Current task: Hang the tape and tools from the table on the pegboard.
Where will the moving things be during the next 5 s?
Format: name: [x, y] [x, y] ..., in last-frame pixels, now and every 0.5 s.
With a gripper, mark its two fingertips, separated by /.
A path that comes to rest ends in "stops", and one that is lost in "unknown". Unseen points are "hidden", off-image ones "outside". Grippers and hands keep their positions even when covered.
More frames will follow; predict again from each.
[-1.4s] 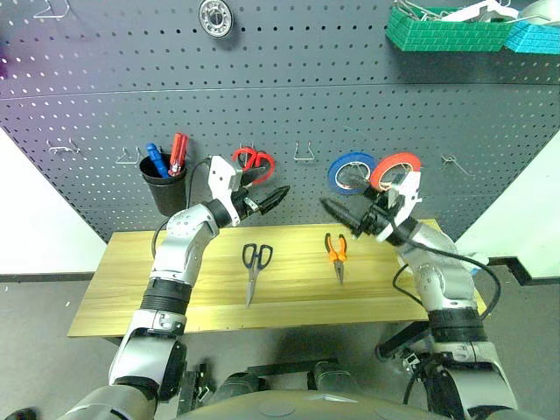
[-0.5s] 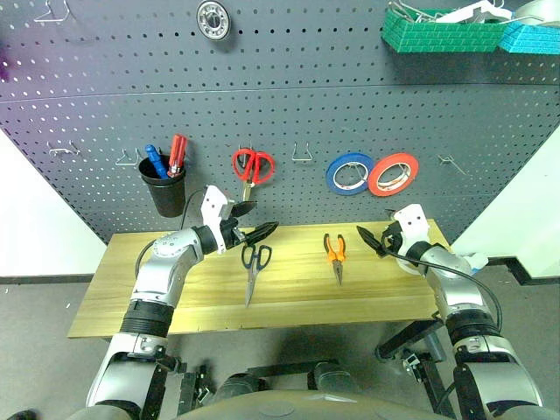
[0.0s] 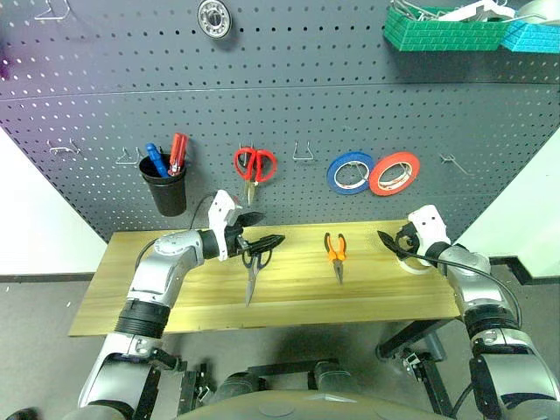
white tape roll: [415, 258] [417, 256] [419, 254] [422, 255] [423, 255] [425, 254] [428, 249] [429, 247] [432, 246] [454, 240] [489, 222]
orange-handled pliers: [336, 255] [337, 254] [338, 252] [341, 252] [342, 252] [344, 249] [346, 242] [347, 240] stops
blue-handled scissors: [255, 268] [256, 266] [257, 264] [258, 263] [258, 263] [259, 261] [258, 254] [258, 251] [260, 250] stops
left gripper: [265, 215]/[285, 237] [272, 221]/[291, 245] [279, 228]/[296, 253] [282, 229]/[298, 255] [280, 228]/[297, 255] [275, 226]/[294, 252] [271, 219]/[292, 244] [268, 217]/[290, 242] [267, 214]/[290, 240] [268, 207]/[290, 231] [269, 202]/[291, 226]
right gripper: [377, 231]/[407, 219] [384, 242]/[409, 225] [390, 252]/[411, 232] [393, 256]/[409, 233] [394, 263]/[407, 238] [395, 262]/[407, 238] [395, 259]/[409, 236] [404, 257]/[413, 245] [410, 256]/[417, 248] [427, 246]/[435, 239] [468, 229]/[476, 222]

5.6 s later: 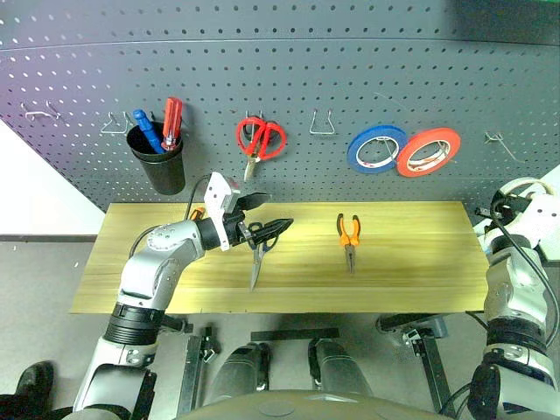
white tape roll: [527, 198] [520, 177] [514, 157] [493, 155] [477, 150] [475, 150] [477, 151] [484, 153] [486, 154] [488, 155] [492, 155]
left gripper: [271, 196]/[294, 220] [272, 194]/[295, 218] [273, 193]/[296, 217] [274, 190]/[296, 214] [272, 191]/[294, 216] [265, 199]/[285, 223] [248, 205]/[268, 227] stops
right gripper: [497, 200]/[507, 197] [492, 181]/[502, 179] [487, 162]/[498, 161] [468, 160]/[485, 159] [448, 160]/[488, 161] [423, 187]/[463, 187] [372, 209]/[404, 206] [333, 216]/[356, 206] [339, 215]/[358, 216] [339, 216]/[359, 218] [336, 230]/[359, 228]

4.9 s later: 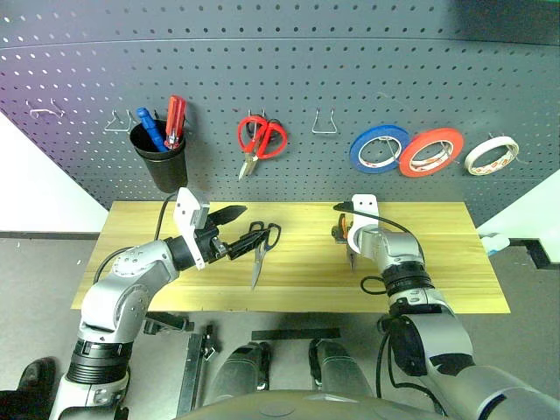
orange-handled pliers: [351, 240] [349, 240] [350, 240] [349, 239] [348, 237] [347, 238] [342, 249] [352, 227] [350, 207] [353, 147] [348, 81]
left gripper: [248, 207]/[270, 229] [248, 209]/[270, 231] [246, 210]/[269, 232] [245, 210]/[268, 232] [246, 210]/[268, 232] [248, 209]/[270, 231] [248, 206]/[270, 228] [249, 202]/[271, 223] [248, 194]/[271, 216] [247, 181]/[271, 204] [247, 180]/[271, 202]
right gripper: [336, 229]/[359, 228] [337, 235]/[360, 232] [337, 235]/[359, 233] [338, 237]/[356, 234] [342, 238]/[352, 235] [342, 240]/[353, 237] [334, 252]/[348, 248] [342, 228]/[357, 226] [339, 213]/[359, 207] [340, 159]/[361, 150] [331, 94]/[356, 86]

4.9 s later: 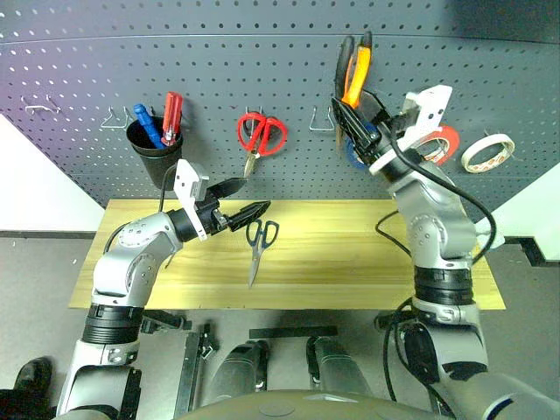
orange-handled pliers: [349, 85] [342, 65] [333, 63] [324, 80] [321, 98] [323, 103] [325, 109] [326, 111] [326, 110] [326, 110] [330, 106]
left gripper: [248, 179]/[271, 201] [246, 183]/[270, 204] [245, 187]/[268, 208] [244, 188]/[268, 211] [242, 190]/[267, 212] [241, 189]/[267, 211] [241, 188]/[266, 211] [238, 196]/[264, 216] [234, 217]/[260, 232] [231, 238]/[257, 248] [234, 249]/[259, 256]
right gripper: [333, 99]/[358, 90] [323, 76]/[350, 69] [315, 72]/[343, 68] [308, 89]/[334, 84] [305, 105]/[333, 97] [307, 105]/[339, 93] [308, 105]/[346, 88] [323, 124]/[360, 103] [332, 161]/[363, 133] [342, 198]/[366, 163] [346, 208]/[367, 171]

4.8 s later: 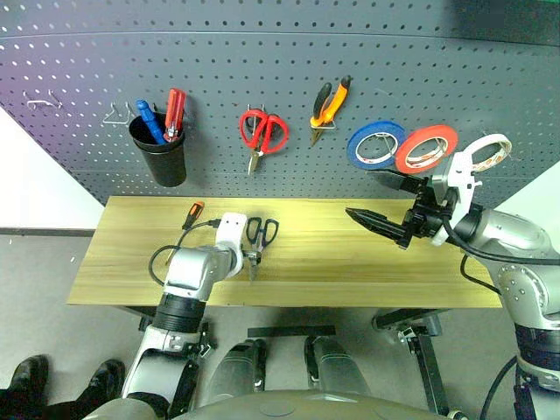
white tape roll: [487, 152] [490, 150] [493, 149] stops
left gripper: [232, 249]/[257, 257] [238, 248]/[261, 255] [243, 247]/[264, 253] [246, 244]/[267, 249] [248, 244]/[264, 249] [251, 246]/[261, 249] [251, 246]/[258, 248] [246, 242]/[253, 243] [247, 243]/[256, 246] [250, 246]/[271, 252] [254, 245]/[274, 250]
right gripper: [346, 209]/[367, 171] [346, 207]/[367, 170] [346, 208]/[367, 171] [351, 221]/[368, 183] [361, 234]/[374, 193] [362, 233]/[376, 194] [366, 235]/[379, 196] [376, 243]/[385, 203] stops

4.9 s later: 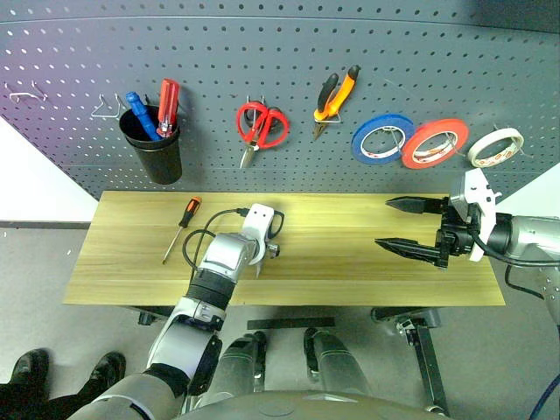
blue-handled scissors: [266, 234] [266, 235] [267, 236] [269, 228] [272, 220] [274, 214] [269, 204] [262, 172] [257, 154] [264, 148] [262, 146]
left gripper: [254, 245]/[275, 250] [256, 246]/[270, 249] [259, 247]/[266, 249] [259, 240]/[266, 242] [260, 234]/[266, 238] [259, 226]/[265, 230] [253, 217]/[260, 222] [245, 188]/[254, 193] [241, 173]/[250, 177] [248, 168]/[258, 172] [243, 160]/[271, 178]
right gripper: [374, 241]/[385, 202] [374, 239]/[386, 201] [374, 238]/[387, 200] [383, 238]/[393, 201] [393, 238]/[401, 201] [406, 247]/[408, 207] [419, 244]/[417, 205] [425, 233]/[424, 200] [421, 228]/[421, 195] [409, 222]/[411, 189] [403, 214]/[408, 183]

